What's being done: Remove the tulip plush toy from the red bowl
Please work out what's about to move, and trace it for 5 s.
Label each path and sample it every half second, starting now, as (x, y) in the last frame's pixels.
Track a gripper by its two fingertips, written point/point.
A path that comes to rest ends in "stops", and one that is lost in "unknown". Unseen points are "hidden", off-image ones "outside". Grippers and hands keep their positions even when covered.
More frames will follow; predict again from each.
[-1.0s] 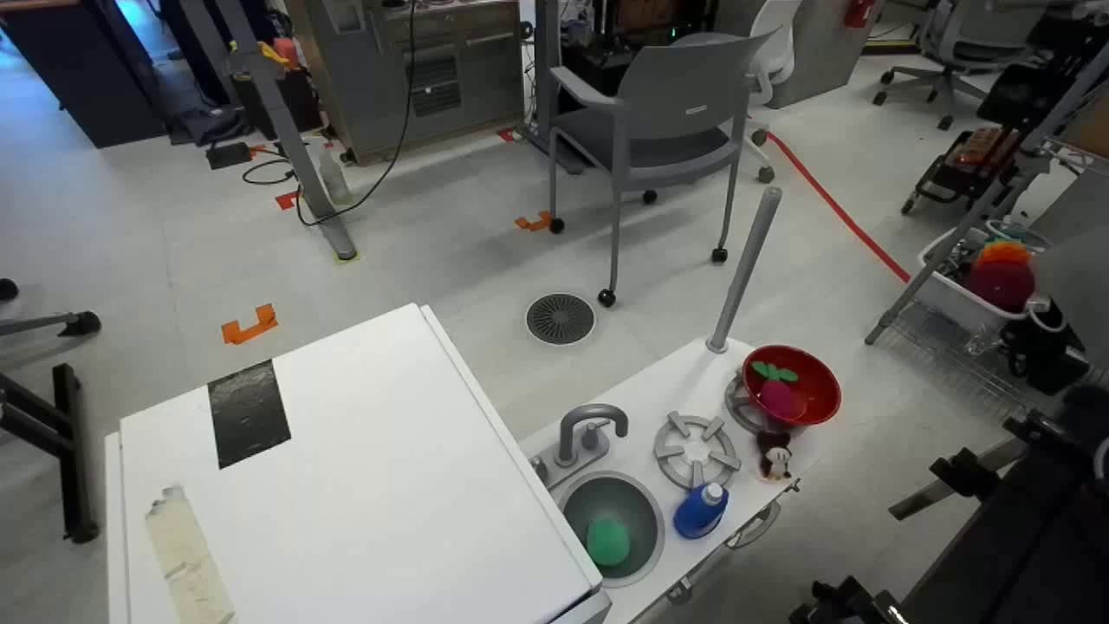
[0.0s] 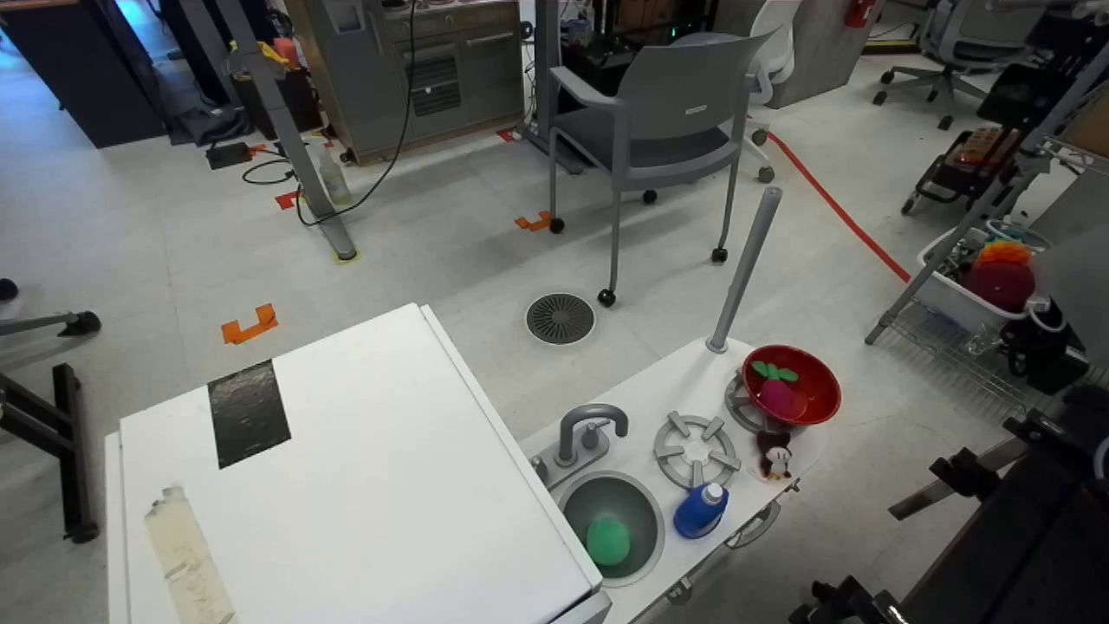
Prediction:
pink tulip plush toy with green leaves: (778, 392) (778, 392) (778, 392) (778, 392) (778, 392) (780, 393) (782, 394) (785, 395) (773, 405) (760, 415) (747, 425)
gripper: outside (954, 200)/(877, 209) (907, 296)/(840, 310) (885, 373)/(824, 386) (842, 379)/(786, 386) (804, 382)/(752, 384) (803, 391)/(755, 393) (799, 400)/(779, 401) (776, 388)/(770, 389) (791, 389)/(783, 389) (750, 431)/(742, 432)

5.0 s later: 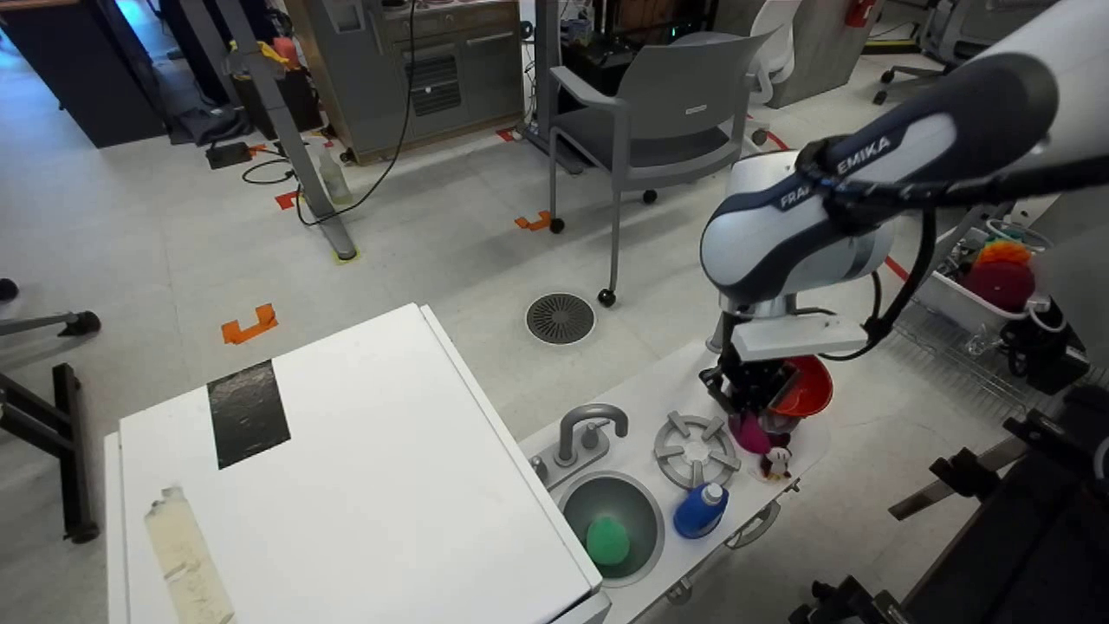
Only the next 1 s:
pink tulip plush toy with green leaves: (747, 425) (718, 451) (710, 443)
gripper: (750, 431)/(742, 432) (722, 457)/(715, 459) (717, 441)/(701, 448)

